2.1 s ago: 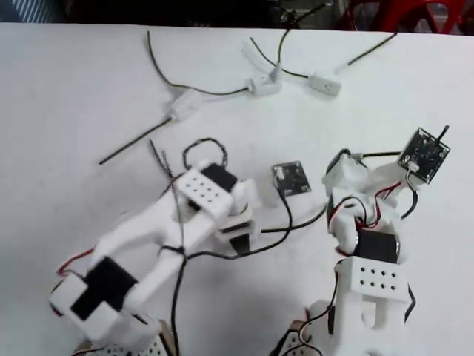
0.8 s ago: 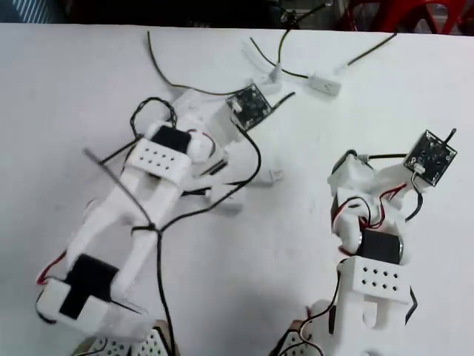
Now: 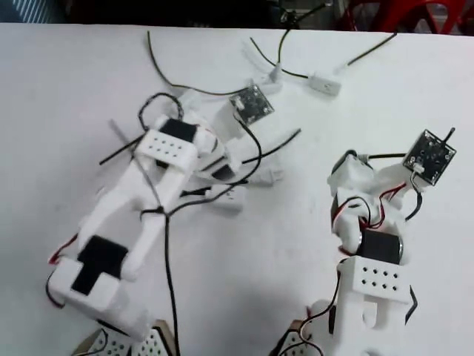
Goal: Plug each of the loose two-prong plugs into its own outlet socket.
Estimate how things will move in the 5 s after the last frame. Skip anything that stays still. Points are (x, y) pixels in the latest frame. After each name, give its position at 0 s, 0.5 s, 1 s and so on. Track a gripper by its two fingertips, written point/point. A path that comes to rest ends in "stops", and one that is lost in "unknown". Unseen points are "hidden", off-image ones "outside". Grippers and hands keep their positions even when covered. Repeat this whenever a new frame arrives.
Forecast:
white outlet socket with black cord: (223, 170) (223, 170) (223, 170) hidden hidden hidden hidden (229, 145) (220, 122) stops
white two-prong plug with black cord: (360, 159) (261, 170) (214, 165) (212, 160) (211, 155) (213, 156) (214, 155) (213, 141) (208, 118) (205, 107) (204, 109)
left gripper: (227, 179)/(212, 159) (181, 169)/(157, 168) (153, 197)/(132, 195) (154, 201)/(133, 199) (155, 203)/(133, 200) stops
right gripper: (350, 151)/(357, 164) (251, 168)/(270, 168) (206, 168)/(221, 163) (204, 163)/(220, 158) (202, 159)/(218, 154) (205, 160)/(221, 155) (207, 160)/(222, 154) (208, 147)/(223, 140) (217, 137)/(234, 129) (246, 170)/(266, 160) (251, 188)/(270, 175)

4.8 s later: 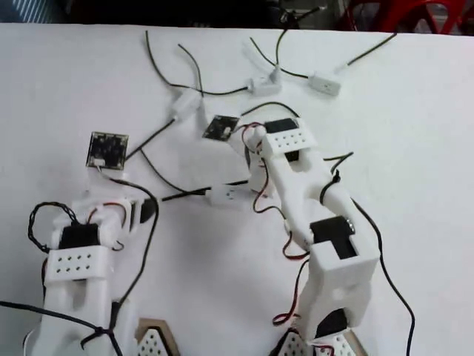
white two-prong plug with black cord: (265, 178) (261, 180) (280, 187) (278, 182) (283, 185) (286, 184) (286, 193) stops
right gripper: (252, 187)/(273, 175) (250, 189)/(267, 175) (273, 185)/(290, 174) (274, 188)/(292, 176) (280, 192)/(297, 179) (283, 191)/(297, 178) (281, 198)/(294, 187) (284, 201)/(294, 190) (285, 203)/(295, 191) stops

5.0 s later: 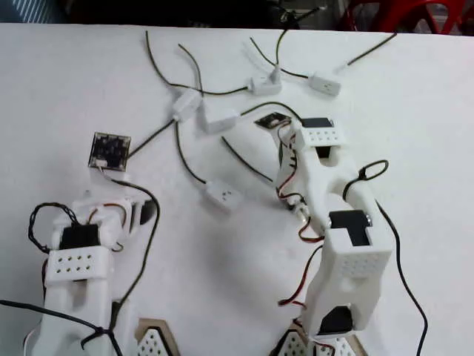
white two-prong plug with black cord: (287, 195) (285, 199) (246, 211) (206, 222) (236, 203) (283, 175) (313, 159) (317, 159) (321, 159) stops
left gripper: (156, 208)/(135, 205) (156, 208)/(135, 205) (160, 206)/(135, 201) (164, 204)/(135, 198) (178, 209)/(155, 195) (196, 216)/(181, 193) (211, 218)/(200, 191) (224, 213)/(210, 190) (237, 208)/(220, 190) (241, 206)/(225, 188) (240, 228)/(226, 195)
right gripper: (287, 205)/(295, 194) (286, 210)/(295, 198) (242, 219)/(254, 208) (198, 229)/(213, 219) (227, 203)/(243, 199) (274, 169)/(290, 172) (305, 149)/(319, 156) (309, 149)/(323, 157) (313, 149)/(327, 158) stops

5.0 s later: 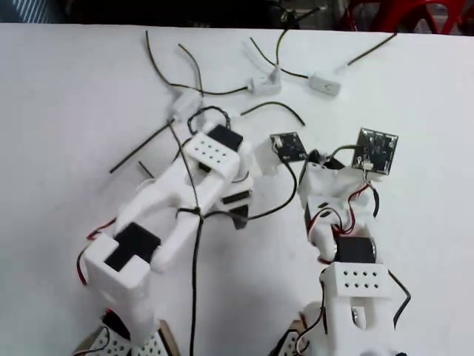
white outlet socket with black cord: (219, 203) (218, 194) (217, 184) (215, 185) (212, 185) (214, 182) (215, 182) (210, 176) (204, 168) (198, 161) (195, 157)
white two-prong plug with black cord: (321, 161) (323, 161) (323, 161) (323, 161) (323, 161) (323, 161) (323, 161) (323, 162) (323, 162) (323, 163) (296, 164)
left gripper: (240, 228)/(226, 195) (238, 215)/(224, 186) (230, 194)/(217, 174) (227, 192)/(211, 173) (224, 190)/(205, 171) (211, 166)/(189, 152) (214, 174)/(193, 157) (211, 172)/(192, 156) (205, 164)/(187, 152) (200, 156)/(182, 148) (173, 140)/(152, 135)
right gripper: (313, 151)/(327, 159) (315, 151)/(329, 159) (315, 151)/(329, 159) (315, 151)/(329, 159) (315, 151)/(329, 159) (315, 151)/(329, 159) (315, 151)/(329, 159) (315, 151)/(329, 160) (315, 152)/(329, 161) (315, 153)/(329, 162) (287, 156)/(303, 161)

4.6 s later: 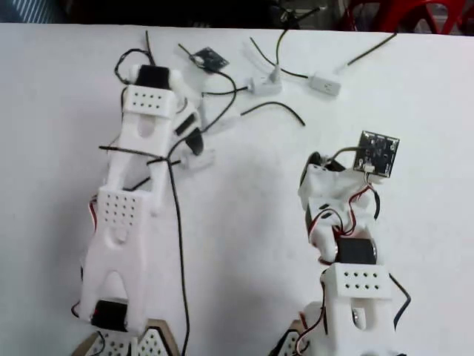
white outlet socket with black cord: (196, 159) (194, 156) (193, 153) (191, 150) (191, 150) (191, 150) (193, 151) (193, 152) stops
white two-prong plug with black cord: (323, 163) (290, 164) (257, 164) (228, 162) (217, 148) (206, 134) (204, 136) (200, 134) stops
left gripper: (199, 154)/(181, 147) (166, 137)/(144, 132) (134, 120)/(107, 118) (107, 112)/(76, 112) (101, 140)/(71, 141) (95, 169)/(65, 170) (96, 171)/(66, 171) (100, 177)/(70, 177) (101, 178)/(71, 178) (104, 182)/(74, 182) (104, 182)/(74, 182)
right gripper: (315, 154)/(329, 162) (280, 157)/(296, 161) (246, 160)/(263, 160) (216, 161)/(235, 157) (206, 149)/(224, 144) (196, 136)/(213, 131) (195, 139)/(212, 133) stops

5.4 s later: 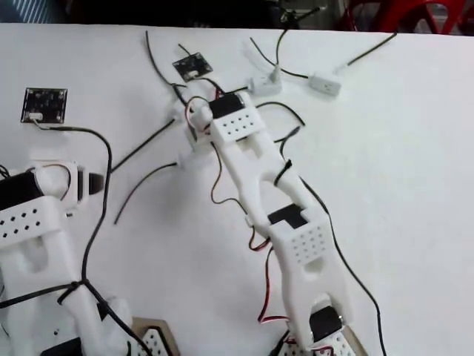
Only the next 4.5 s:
white outlet socket with black cord: (196, 157) (198, 162) (200, 166) (202, 168) (203, 169) (196, 156) (188, 141) stops
white two-prong plug with black cord: (200, 139) (201, 143) (201, 147) (202, 150) (203, 153) (196, 138) (187, 119) stops
left gripper: (104, 182)/(74, 182) (104, 183)/(75, 182) (105, 184)/(75, 183) (106, 186)/(76, 185) (108, 188)/(78, 187) (108, 189)/(78, 188) (110, 189)/(80, 189) (123, 191)/(88, 196) (139, 200)/(104, 205) (145, 206)/(112, 209)
right gripper: (194, 145)/(210, 137) (195, 149)/(211, 141) (196, 153)/(212, 145) (197, 156)/(213, 148) (199, 159)/(214, 151) (196, 148)/(213, 140) (196, 141)/(216, 132) (222, 172)/(243, 164) (263, 203)/(283, 199) (278, 214)/(293, 213)

